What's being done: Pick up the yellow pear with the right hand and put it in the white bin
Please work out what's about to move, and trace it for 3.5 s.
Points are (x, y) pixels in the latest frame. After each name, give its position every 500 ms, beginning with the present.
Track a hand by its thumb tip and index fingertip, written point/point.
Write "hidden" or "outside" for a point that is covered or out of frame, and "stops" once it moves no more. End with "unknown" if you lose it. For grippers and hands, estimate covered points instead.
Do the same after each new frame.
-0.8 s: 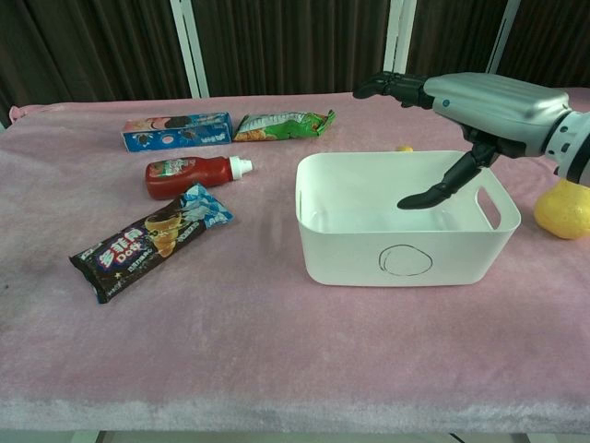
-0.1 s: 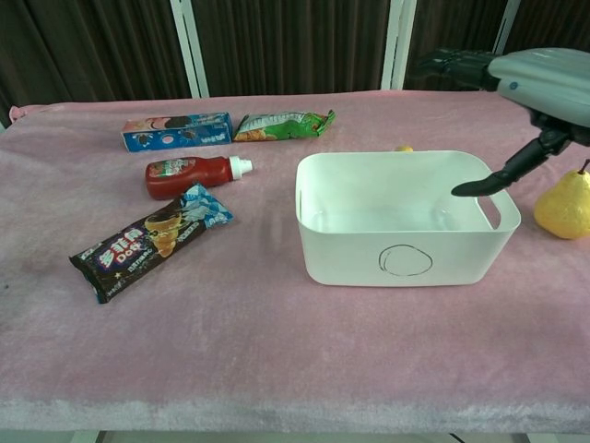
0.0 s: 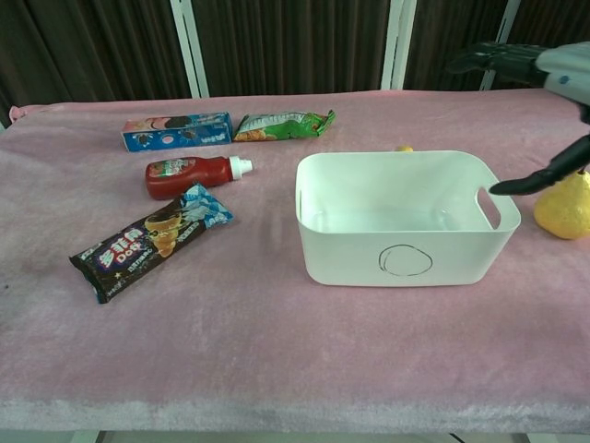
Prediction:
yellow pear: (566, 207) (566, 207) (566, 207) (569, 206) (577, 201) (576, 161) (514, 145) (438, 193)
robot hand: (490, 190)/(447, 69) outside outside outside (560, 215)/(555, 175) (547, 169)/(553, 144) (498, 146)/(491, 99) (443, 180)/(415, 112)

